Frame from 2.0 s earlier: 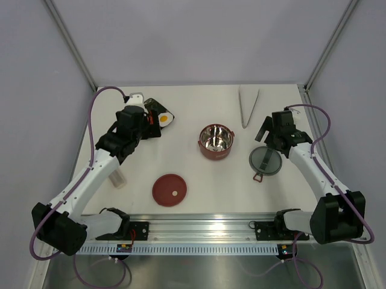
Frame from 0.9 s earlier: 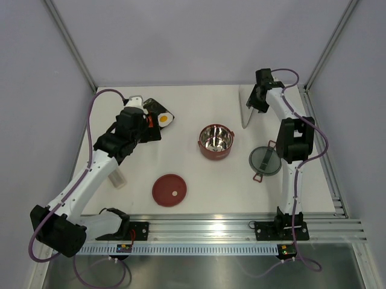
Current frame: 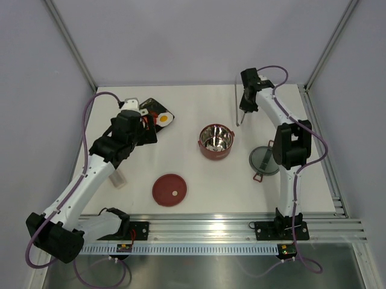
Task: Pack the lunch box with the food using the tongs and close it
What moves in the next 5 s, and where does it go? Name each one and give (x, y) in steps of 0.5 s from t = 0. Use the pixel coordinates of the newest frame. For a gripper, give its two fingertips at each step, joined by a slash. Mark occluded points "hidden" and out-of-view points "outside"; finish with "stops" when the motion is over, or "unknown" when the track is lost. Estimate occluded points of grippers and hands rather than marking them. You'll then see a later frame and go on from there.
metal tongs: (241, 102) (193, 99) (180, 136) (183, 150) (183, 152) (183, 152) (183, 152) (183, 152) (184, 151) (185, 148) (186, 144)
robot's left gripper: (130, 135)/(153, 133) (114, 133)/(137, 127) (108, 135)/(132, 128) (113, 136)/(137, 129) (118, 136)/(141, 130) (129, 143)/(151, 137) (166, 158)/(184, 155) (176, 161)/(195, 159) (180, 158)/(191, 157) (179, 155)/(189, 156) (173, 148)/(191, 154)
robot's right gripper: (246, 112)/(246, 112) (200, 111)/(200, 111) (187, 144)/(187, 144) (192, 155)/(192, 155) (186, 153)/(194, 154) (191, 129)/(199, 129) (226, 128)/(240, 131) (225, 130)/(242, 134) (225, 133)/(242, 137) stops

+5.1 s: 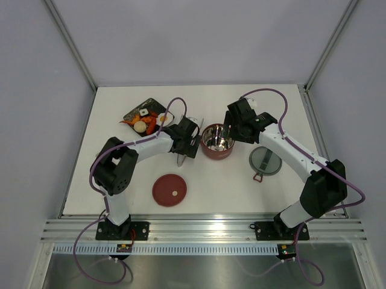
metal tongs: (186, 143) (186, 143) (186, 143) (182, 142) (174, 136) (172, 147) (170, 141) (161, 129) (147, 124) stops
robot's left gripper: (173, 148)/(191, 154) (173, 146)/(191, 149) (179, 145)/(193, 147) (181, 145)/(183, 145) (172, 137)/(177, 138) (169, 151)/(174, 153) (169, 152)/(175, 153) (161, 138)/(168, 140) (144, 131)/(151, 131) stops

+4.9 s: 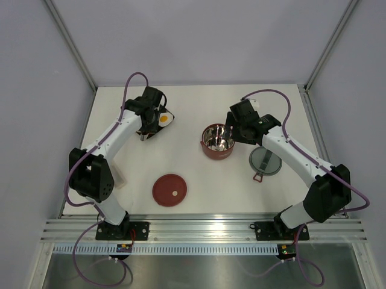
metal tongs: (148, 126) (149, 128) (149, 130) (149, 131) (148, 127) (148, 124) (154, 125) (164, 126) (179, 131) (182, 131) (183, 131)
red steel-lined lunch box: (218, 141) (218, 141) (218, 141) (218, 141) (217, 141) (214, 141) (199, 135) (196, 133) stops
red sausage: hidden hidden hidden hidden hidden hidden (162, 117) (176, 119) (192, 125) (199, 129) (203, 132)
robot's left gripper: (142, 130)/(151, 131) (144, 132)/(152, 134) (144, 133)/(152, 134) (146, 134)/(151, 135) (144, 131)/(149, 132) (145, 126)/(151, 127) (150, 127)/(156, 128) (161, 129)/(167, 130) (178, 133)/(183, 134) stops
robot's right gripper: (227, 136)/(244, 140) (225, 137)/(242, 140) (225, 137)/(242, 140) (242, 137)/(256, 142) (248, 149)/(248, 149) (230, 152)/(230, 152) (214, 142)/(214, 142) (218, 142)/(218, 142) (236, 141)/(236, 141) (238, 143)/(239, 143) (238, 143)/(239, 143)

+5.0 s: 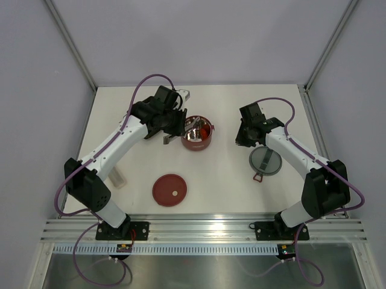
metal tongs: (183, 131) (168, 126) (155, 123) (148, 125) (144, 126) (144, 128) (145, 131) (147, 133) (147, 134) (149, 134) (151, 134)
robot's left gripper: (181, 133)/(184, 134) (161, 123)/(164, 123) (158, 126)/(163, 127) (152, 126)/(160, 126) (142, 130)/(149, 127) (149, 137)/(154, 132) (147, 135)/(151, 129) (148, 139)/(152, 133) (149, 140)/(153, 134) (150, 139)/(153, 133) (152, 139)/(155, 132)

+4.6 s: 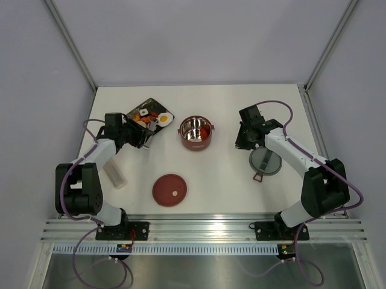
metal tongs: (149, 134) (152, 134) (154, 134) (155, 135) (155, 136) (157, 137) (156, 137) (155, 136) (151, 133) (149, 130) (147, 128)
fried egg: (164, 119) (164, 119) (164, 119) (164, 119) (164, 119) (164, 119) (164, 118) (163, 117) (159, 116) (156, 117) (155, 120)
robot's left gripper: (150, 139)/(153, 133) (153, 139)/(155, 133) (155, 140)/(157, 134) (156, 142)/(158, 136) (156, 142)/(159, 136) (158, 141)/(160, 136) (159, 140)/(160, 137) (156, 140)/(157, 137) (153, 139)/(154, 136) (150, 131)/(151, 129) (149, 131)/(150, 129)

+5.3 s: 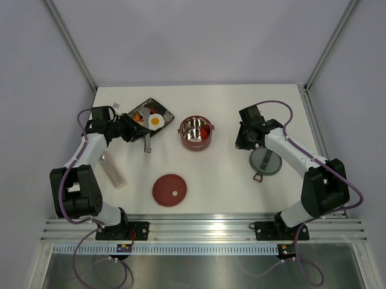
metal tongs: (147, 129) (146, 132) (145, 136) (145, 139) (146, 141) (143, 141) (138, 137) (134, 138) (133, 138) (135, 139) (136, 140)
robot's left gripper: (148, 133)/(149, 130) (141, 132)/(143, 130) (144, 141)/(146, 139) (146, 142)/(149, 139) (147, 145)/(150, 141) (142, 145)/(146, 140) (139, 143)/(143, 138) (138, 146)/(141, 141) (139, 145)/(142, 139) (141, 146)/(144, 140) (143, 145)/(146, 139)

